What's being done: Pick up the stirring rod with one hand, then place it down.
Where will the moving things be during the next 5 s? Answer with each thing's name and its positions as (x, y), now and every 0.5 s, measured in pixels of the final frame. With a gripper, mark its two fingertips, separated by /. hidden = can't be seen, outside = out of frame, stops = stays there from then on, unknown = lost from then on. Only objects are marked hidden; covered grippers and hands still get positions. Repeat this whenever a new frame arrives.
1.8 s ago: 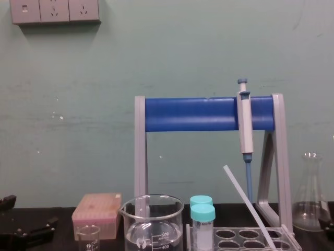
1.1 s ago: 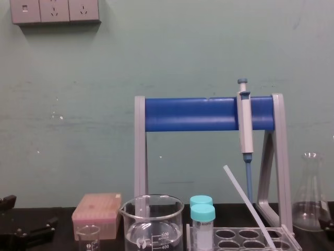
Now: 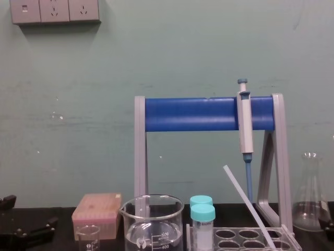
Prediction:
white stirring rod: (258, 221) (258, 221) (258, 221) (258, 221) (258, 221) (258, 221) (258, 220) (260, 217) (260, 179) (261, 130) (266, 137)
right black gripper: (322, 223)/(333, 200) (284, 194)/(308, 169) (251, 179)/(282, 154) (228, 190)/(256, 170) (224, 195)/(252, 177) (224, 196)/(248, 181) (229, 193)/(244, 183) (235, 187)/(243, 182) (241, 145)/(249, 141) (248, 92)/(256, 88) (253, 98)/(262, 94)

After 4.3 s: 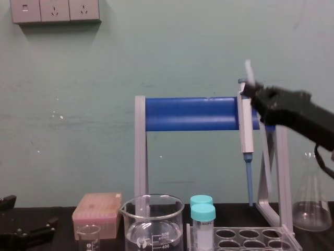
white stirring rod: (259, 128) (264, 134) (269, 141) (273, 146) (273, 145) (273, 145) (273, 145) (273, 145) (273, 145) (273, 145) (273, 150)
right black gripper: (246, 90)/(254, 86) (251, 96)/(260, 92) (256, 102)/(265, 97) (260, 107)/(269, 101) (260, 106)/(269, 100) (259, 106)/(269, 100) (259, 106)/(269, 100) (259, 106)/(269, 100) (259, 106)/(269, 100) (259, 106)/(269, 100) (258, 111)/(268, 105)

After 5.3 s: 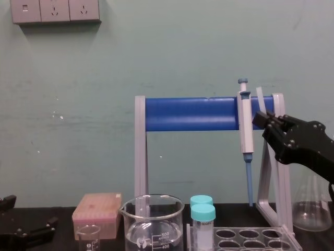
white stirring rod: (272, 157) (271, 169) (268, 183) (265, 196) (263, 207) (263, 209) (262, 212) (261, 215) (259, 218) stops
right black gripper: (256, 119)/(267, 113) (256, 131)/(266, 125) (252, 145)/(262, 140) (249, 159)/(257, 154) (246, 171)/(254, 166) (245, 174)/(254, 169) (251, 165)/(264, 158) (260, 148)/(282, 140) (269, 132)/(300, 121) (297, 172)/(327, 159) (305, 195)/(333, 178)

